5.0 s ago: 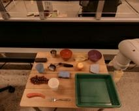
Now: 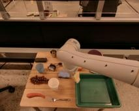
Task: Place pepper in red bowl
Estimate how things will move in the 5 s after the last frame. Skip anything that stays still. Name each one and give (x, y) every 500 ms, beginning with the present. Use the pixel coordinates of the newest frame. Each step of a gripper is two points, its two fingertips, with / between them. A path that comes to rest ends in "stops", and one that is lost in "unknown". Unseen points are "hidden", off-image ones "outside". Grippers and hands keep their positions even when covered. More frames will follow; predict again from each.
robot's right gripper: (77, 81)/(64, 70) (71, 83)/(57, 73) (64, 84)/(50, 76) (60, 85)/(45, 78) (57, 85)/(42, 79) (53, 85)/(38, 80) (50, 86)/(34, 82) (47, 87)/(32, 83) (46, 87)/(30, 83) (44, 89)/(28, 84) (44, 91)/(30, 84)

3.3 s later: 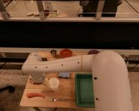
robot's right gripper: (49, 86)/(33, 83) (47, 86)/(32, 82) (44, 88)/(29, 84) (43, 91)/(28, 85) (47, 92)/(36, 82) (48, 93)/(38, 81) (46, 95)/(37, 83) (44, 93)/(34, 82) (43, 94)/(38, 82) (42, 97)/(37, 83) (39, 98)/(38, 82)

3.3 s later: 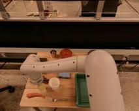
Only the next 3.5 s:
robot's right gripper: (44, 93)/(35, 82) (44, 94)/(37, 82) (43, 96)/(38, 82) (40, 98)/(37, 82) (38, 99)/(38, 83) (36, 101)/(36, 85) (35, 103)/(34, 87) (37, 102)/(36, 86)

